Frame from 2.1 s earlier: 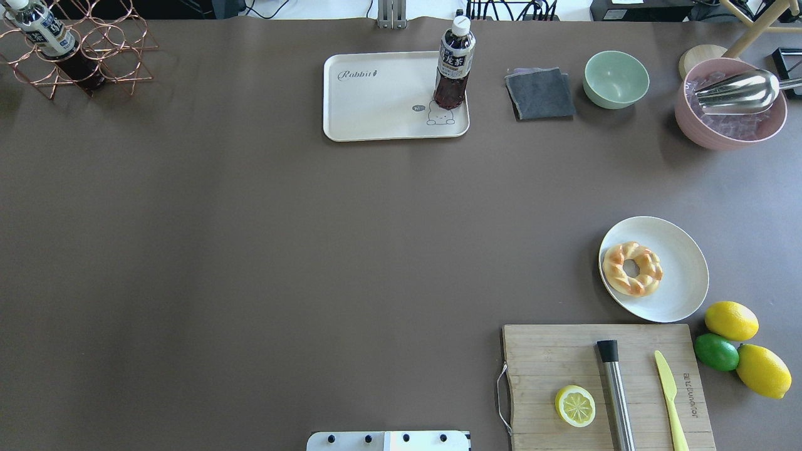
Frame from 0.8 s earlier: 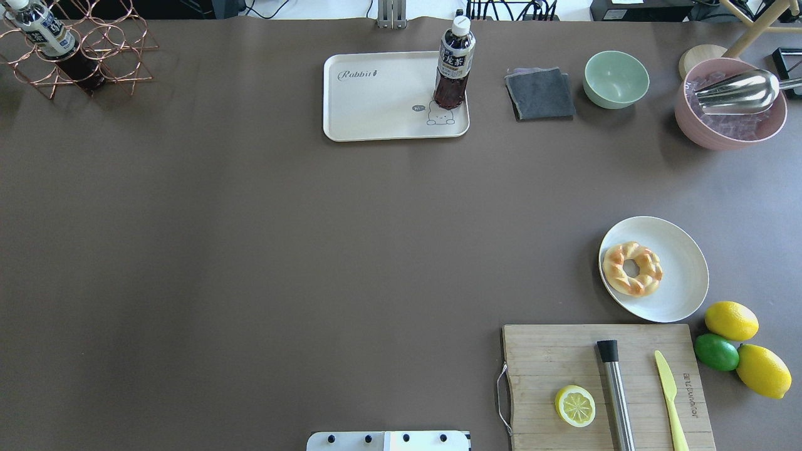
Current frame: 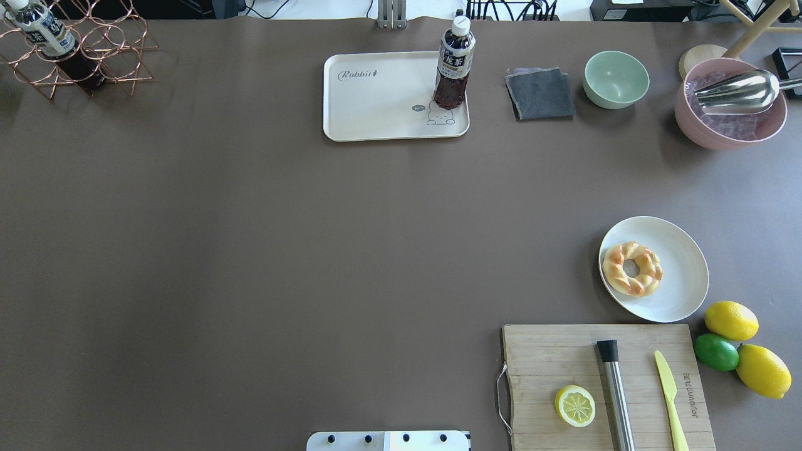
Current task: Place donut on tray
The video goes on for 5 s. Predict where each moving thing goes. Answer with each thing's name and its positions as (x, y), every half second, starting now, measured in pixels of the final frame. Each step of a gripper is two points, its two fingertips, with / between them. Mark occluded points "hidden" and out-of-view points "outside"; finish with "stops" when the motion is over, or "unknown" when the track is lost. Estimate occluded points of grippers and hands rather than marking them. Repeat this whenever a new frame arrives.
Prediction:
white round plate: (653, 268) (653, 268) (653, 268) (653, 268) (653, 268) (653, 268) (653, 268) (653, 268) (615, 247) (570, 218) (421, 157)
golden twisted donut: (633, 268) (633, 268) (633, 268) (633, 268) (633, 268) (633, 268) (633, 268) (632, 269) (595, 249) (551, 219) (417, 153)
robot's right gripper: outside outside outside (723, 205)/(766, 206) (686, 242)/(725, 245) (696, 261)/(721, 262) (691, 266)/(710, 267) (695, 267)/(699, 268) (662, 246)/(663, 246) (588, 195)/(589, 196) (463, 169)/(464, 169)

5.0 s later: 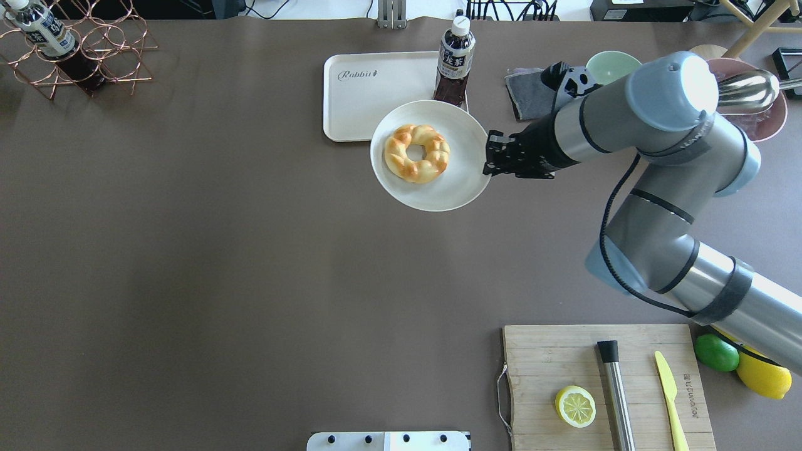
white round plate: (431, 155) (331, 170) (231, 185) (161, 195) (154, 193) (148, 191) (140, 190) (134, 190) (130, 187) (139, 175) (149, 162)
golden twisted donut: (417, 153) hidden hidden hidden hidden (158, 176) (147, 174) (140, 175) (133, 177) hidden hidden
robot's left gripper: outside outside (19, 151)/(53, 142) (29, 164)/(63, 156) (21, 184)/(51, 179) (36, 192)/(58, 189) (48, 197)/(69, 194) (68, 197)/(82, 195) (78, 196)/(80, 196) (79, 196)/(81, 196) (92, 185)/(95, 184)
robot's right gripper: (478, 168)/(479, 169) (340, 195)/(341, 195) (249, 223)/(251, 224) (194, 224)/(196, 225) (199, 223)/(200, 224) (186, 219)/(187, 220) (177, 218)/(179, 219) (174, 222)/(176, 223) (173, 223)/(175, 224) (157, 207)/(181, 221) (156, 182)/(214, 217)

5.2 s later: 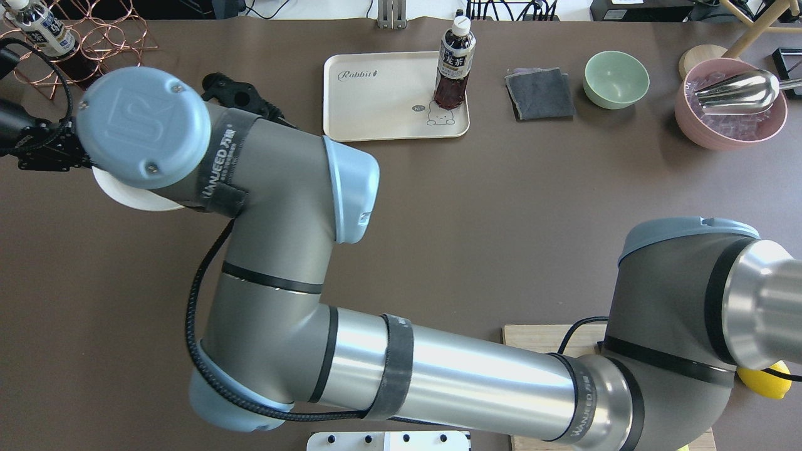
white round plate: (153, 157) (233, 119) (313, 81) (342, 72) (362, 68) (379, 77) (383, 85) stops
golden twisted donut: hidden hidden (325, 69) (342, 66) (362, 62) (376, 71) (378, 79) stops
robot's left gripper: (110, 168)/(113, 166) (188, 133)/(191, 131) (286, 114)/(287, 111) (332, 98)/(333, 95) (360, 108)/(361, 105) (341, 128)/(352, 111) (268, 154)/(298, 125) (120, 155)/(163, 140) outside outside outside
robot's right gripper: (191, 175)/(250, 208) (352, 144)/(406, 162) (489, 122)/(541, 124) (614, 113)/(663, 106) (712, 127)/(757, 115) (763, 142)/outside (796, 154)/outside outside outside outside outside

